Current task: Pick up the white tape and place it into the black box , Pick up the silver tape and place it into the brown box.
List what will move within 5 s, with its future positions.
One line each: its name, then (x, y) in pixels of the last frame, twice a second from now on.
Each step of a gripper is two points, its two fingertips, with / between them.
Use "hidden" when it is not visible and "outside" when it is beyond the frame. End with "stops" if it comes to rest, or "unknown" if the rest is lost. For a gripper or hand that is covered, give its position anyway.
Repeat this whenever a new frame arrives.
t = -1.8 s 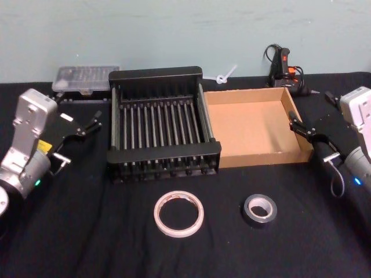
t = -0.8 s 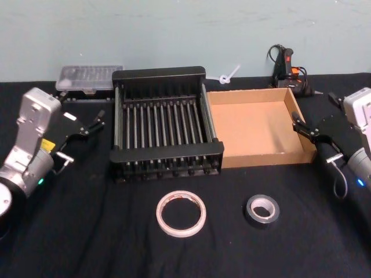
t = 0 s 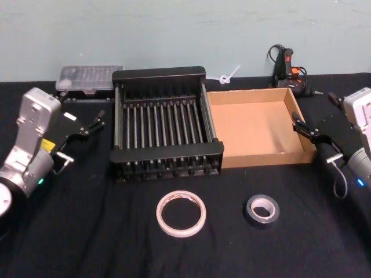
robot's right gripper: (294, 112)/(328, 95) (292, 112)/(326, 96) (283, 126)/(316, 109) (271, 154)/(302, 137) (266, 179)/(295, 160) (263, 193)/(291, 175) (262, 200)/(289, 182) (260, 203)/(287, 184) (259, 203)/(285, 185) (261, 202)/(283, 187) (269, 197)/(276, 192)

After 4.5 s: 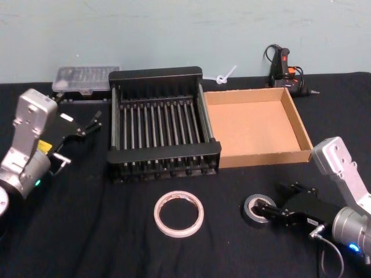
silver tape roll: (260, 211) (264, 207) (265, 207) (269, 184) (270, 159) (267, 130) (261, 111) (255, 111) (253, 114) (252, 120) (250, 121)
robot's right gripper: (261, 202)/(283, 187) (269, 197)/(276, 192) (271, 196)/(275, 193) (274, 177)/(279, 174) (277, 147)/(281, 144) (273, 118)/(277, 116) (269, 98)/(273, 96) (260, 101)/(265, 100) (258, 105)/(263, 103) (253, 105)/(266, 100) (247, 107)/(272, 99)

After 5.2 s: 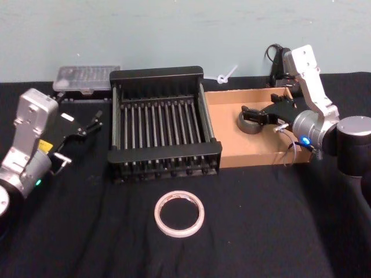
robot's right gripper: (246, 108)/(274, 98) (247, 104)/(275, 94) (256, 109)/(284, 95) (257, 146)/(282, 126) (244, 184)/(266, 160) (215, 191)/(235, 165) (191, 199)/(207, 170) (183, 207)/(198, 179) (181, 212)/(195, 184) stops

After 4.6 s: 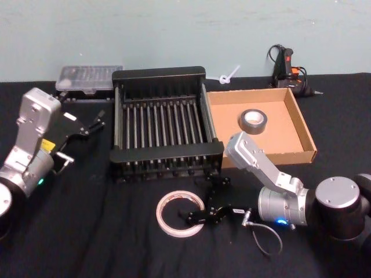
white tape roll: (181, 214) (181, 214) (180, 214) (181, 215) (185, 217) (187, 211) (192, 181) (190, 143) (183, 121) (174, 104) (176, 114)
robot's right gripper: (180, 211)/(196, 183) (181, 211)/(196, 183) (182, 206)/(193, 187) (188, 200)/(191, 194) (189, 198)/(191, 195) (191, 189)/(193, 186) (198, 160)/(200, 157) (201, 122)/(203, 119) (199, 97)/(202, 95) (188, 90)/(191, 88) (182, 95)/(185, 93)

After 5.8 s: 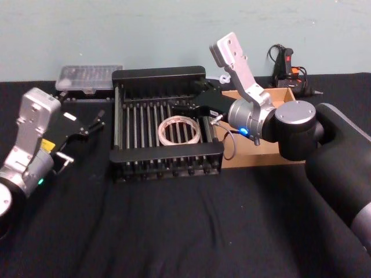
robot's right gripper: (170, 101)/(195, 86) (172, 102)/(196, 86) (191, 101)/(216, 84) (230, 92)/(258, 79) (260, 96)/(291, 86) (267, 98)/(299, 86) stops

